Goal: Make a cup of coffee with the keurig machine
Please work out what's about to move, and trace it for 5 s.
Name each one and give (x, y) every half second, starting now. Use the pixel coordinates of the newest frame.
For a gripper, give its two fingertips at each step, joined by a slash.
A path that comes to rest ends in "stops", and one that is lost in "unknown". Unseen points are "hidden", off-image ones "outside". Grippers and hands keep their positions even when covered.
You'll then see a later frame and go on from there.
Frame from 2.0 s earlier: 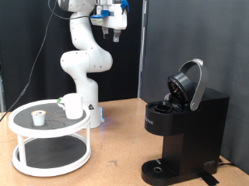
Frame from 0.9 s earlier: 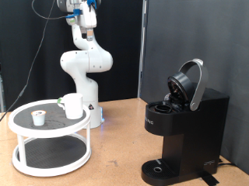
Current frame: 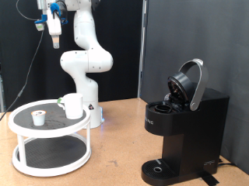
white coffee pod: (39, 118) (39, 118) (39, 118) (39, 118) (39, 118) (39, 118) (39, 118) (39, 118) (38, 117) (37, 117) (38, 111)
gripper: (55, 45)/(56, 48) (50, 52)/(52, 56) (45, 75)/(44, 80) (42, 79)/(42, 85) (38, 86)/(37, 92) (37, 97)/(36, 104) (38, 110)/(37, 117) (40, 114)/(39, 121) (39, 111)/(38, 119) (38, 112)/(37, 116) (36, 107)/(35, 111)

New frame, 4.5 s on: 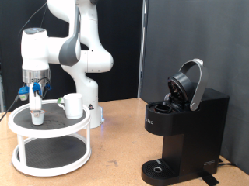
white coffee pod: (37, 117) (38, 111) (39, 106) (61, 93) (74, 86) (98, 75) (111, 70) (131, 65) (141, 70) (148, 78) (155, 85)
gripper: (38, 112)/(37, 116) (36, 107)/(35, 111) (39, 102)/(38, 105) (61, 89)/(60, 91) (71, 83)/(71, 85) (95, 73)/(96, 75) (106, 70)/(107, 71) (127, 63)/(130, 64) (144, 62)/(148, 63) (146, 69)/(150, 70) (151, 81)/(156, 83)

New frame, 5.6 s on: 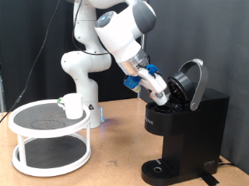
white coffee pod: (159, 97) (160, 102) (162, 106) (163, 109) stops
gripper: (154, 93)/(159, 96) (155, 98)/(160, 101) (156, 100)/(161, 103) (155, 100)/(163, 106) (154, 93)/(164, 99) (150, 85)/(159, 90) (156, 64)/(165, 65) (161, 41)/(171, 38) (175, 36)/(184, 33) (194, 39)/(204, 38) (200, 40)/(211, 38)

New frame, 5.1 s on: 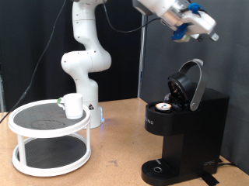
keurig lid with silver handle: (187, 84) (187, 84) (187, 84) (187, 84) (187, 84) (182, 87) (177, 89) (173, 95) (171, 101) stops
gripper: (203, 40)/(214, 40) (216, 44)/(230, 45) (215, 46)/(230, 47) (211, 53)/(217, 54) (206, 63)/(206, 63) (200, 62)/(200, 62) (179, 67)/(179, 67) (164, 79)/(164, 79) (155, 92)/(155, 92) (152, 98)/(152, 98) (153, 98)/(153, 98)

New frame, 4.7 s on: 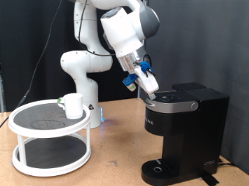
gripper: (152, 98)/(152, 98) (152, 98)/(152, 98) (151, 98)/(151, 98) (151, 98)/(151, 98) (152, 98)/(152, 98) (163, 99)/(163, 99) (167, 92)/(167, 92) (174, 78)/(174, 78) (160, 77)/(160, 77) (146, 74)/(146, 74) (141, 69)/(141, 69)

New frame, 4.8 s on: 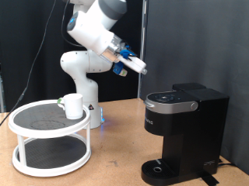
gripper: (145, 72)/(145, 72) (137, 69)/(137, 69) (127, 71)/(127, 71) (133, 78)/(133, 78) (130, 73)/(130, 73) (118, 69)/(118, 69) (110, 67)/(110, 67) (96, 65)/(96, 65) (76, 64)/(76, 64) (60, 69)/(60, 69) (57, 71)/(57, 71)

